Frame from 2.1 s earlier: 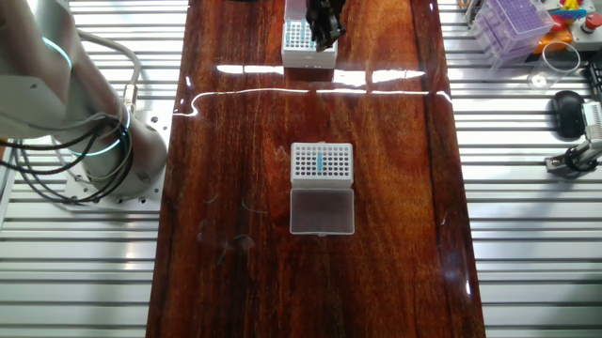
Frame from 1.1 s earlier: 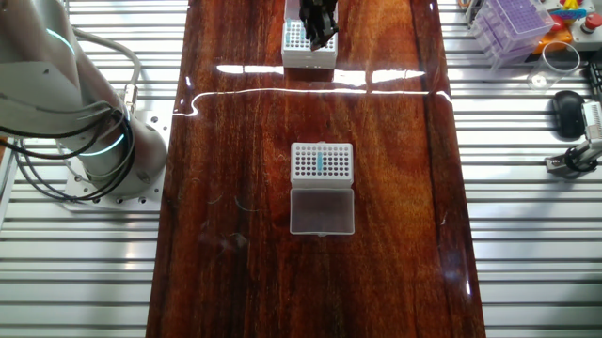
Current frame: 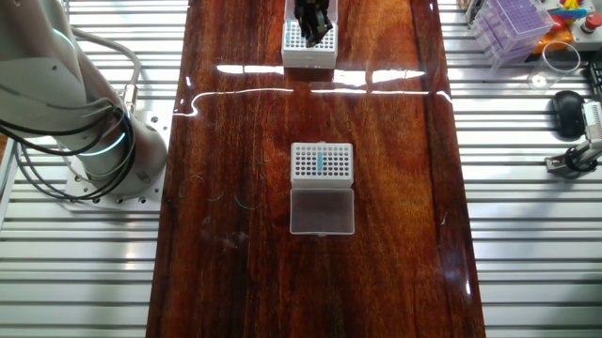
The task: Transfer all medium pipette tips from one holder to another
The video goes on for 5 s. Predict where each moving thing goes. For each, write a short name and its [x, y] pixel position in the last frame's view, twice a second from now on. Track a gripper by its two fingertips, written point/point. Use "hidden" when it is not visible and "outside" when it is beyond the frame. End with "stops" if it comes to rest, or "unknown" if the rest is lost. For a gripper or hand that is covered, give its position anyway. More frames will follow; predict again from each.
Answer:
gripper: [305, 38]/[308, 45] [305, 38]/[309, 45] [307, 39]/[310, 46] [307, 38]/[311, 45] [309, 40]/[310, 42] [309, 38]/[310, 40] [310, 35]/[311, 37] [310, 27]/[312, 29] [310, 23]/[312, 26] [311, 24]/[313, 26] [310, 38]/[311, 40]

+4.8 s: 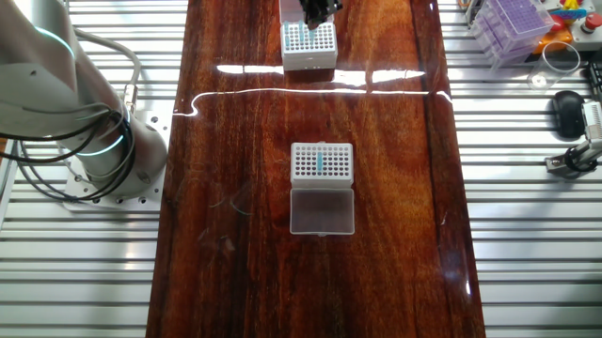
blue pipette tip: [310, 35] [305, 61] [306, 66] [303, 92] [304, 97] [308, 118] [313, 127] [317, 131] [321, 134] [321, 140] [321, 144]
gripper: [310, 25]/[311, 27] [303, 50]/[305, 52] [304, 54]/[306, 56] [302, 83]/[303, 85] [303, 86]/[304, 88] [306, 106]/[308, 108] [306, 113]/[308, 115] [309, 117]/[310, 119] [320, 124]/[321, 127] [318, 129]/[319, 132] [318, 132]/[319, 135]

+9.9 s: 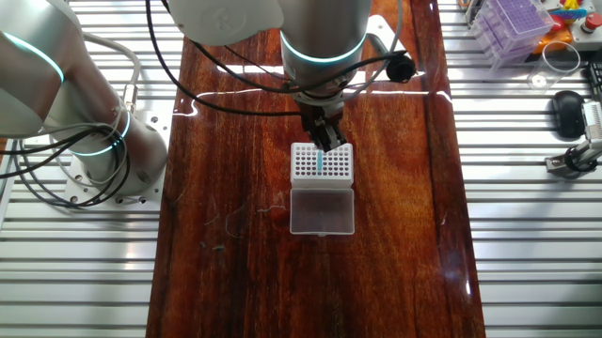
gripper: [318, 142]/[319, 144] [318, 142]/[320, 144] [318, 142]/[320, 144] [318, 142]/[320, 144] [317, 139]/[322, 147] [317, 137]/[323, 145] [320, 141]/[320, 141] [317, 110]/[317, 110] [317, 95]/[317, 95] [310, 72]/[310, 72] [309, 58]/[309, 58]

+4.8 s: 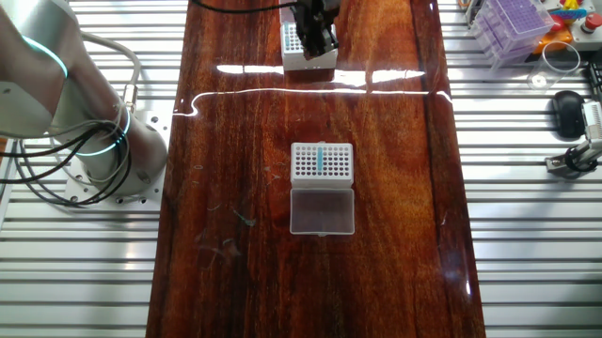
gripper: [310, 58]/[310, 58] [307, 54]/[307, 54] [309, 31]/[309, 31] [309, 29]/[309, 30] [313, 23]/[317, 29] [313, 26]/[317, 33] [309, 28]/[313, 35] stops

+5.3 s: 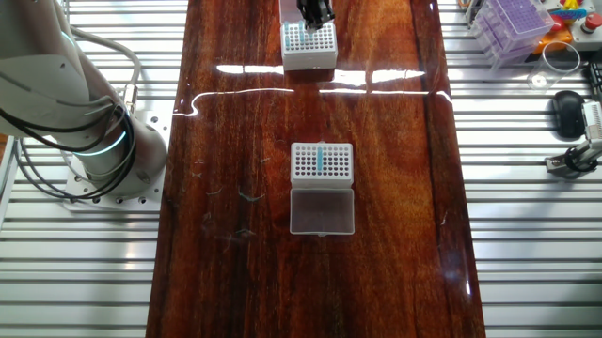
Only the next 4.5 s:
blue pipette tip: [307, 36] [307, 33] [306, 25] [304, 18] [305, 16] [305, 17] [312, 37] [317, 54] [317, 58] [323, 77]
gripper: [310, 31]/[310, 32] [310, 28]/[310, 29] [307, 17]/[308, 18] [303, 6]/[304, 7] [303, 4]/[304, 6] [303, 5]/[303, 6] [311, 28]/[312, 29] [315, 44]/[317, 45] [317, 49]/[318, 51] [323, 71]/[324, 72]

